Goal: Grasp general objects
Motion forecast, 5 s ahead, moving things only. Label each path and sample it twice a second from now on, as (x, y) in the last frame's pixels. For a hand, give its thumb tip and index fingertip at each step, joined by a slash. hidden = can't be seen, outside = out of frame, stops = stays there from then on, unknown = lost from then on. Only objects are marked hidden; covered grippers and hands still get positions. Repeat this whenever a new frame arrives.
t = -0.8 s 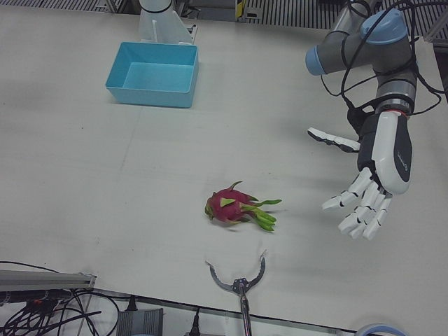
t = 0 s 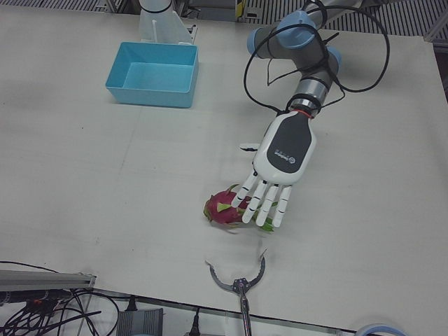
pink dragon fruit with green leaves: (236, 209) (235, 210) (235, 210) (235, 210) (235, 210) (236, 211) (232, 207) (225, 200) (218, 193) (188, 146) (169, 111)
five-fingered robot hand: (242, 147)/(234, 205) (224, 164)/(217, 216) (219, 173)/(212, 222) (217, 180)/(209, 228) (216, 186)/(208, 232) (223, 190)/(211, 235) (222, 189)/(208, 235) (216, 185)/(202, 232) (211, 181)/(196, 229) (181, 136)/(157, 176) (168, 99)/(138, 138)

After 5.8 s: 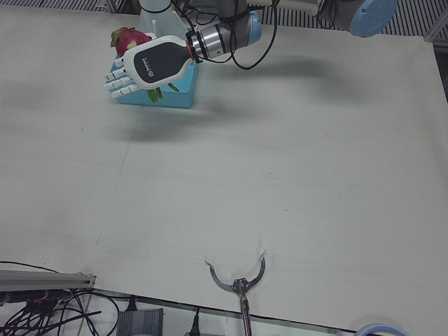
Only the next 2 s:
pink dragon fruit with green leaves: (139, 55) (131, 47) (122, 39) (130, 50) (142, 66)
five-fingered robot hand: (147, 41)/(107, 78) (139, 33)/(99, 68) (131, 25)/(91, 58) (130, 15)/(90, 49) (131, 5)/(90, 40)

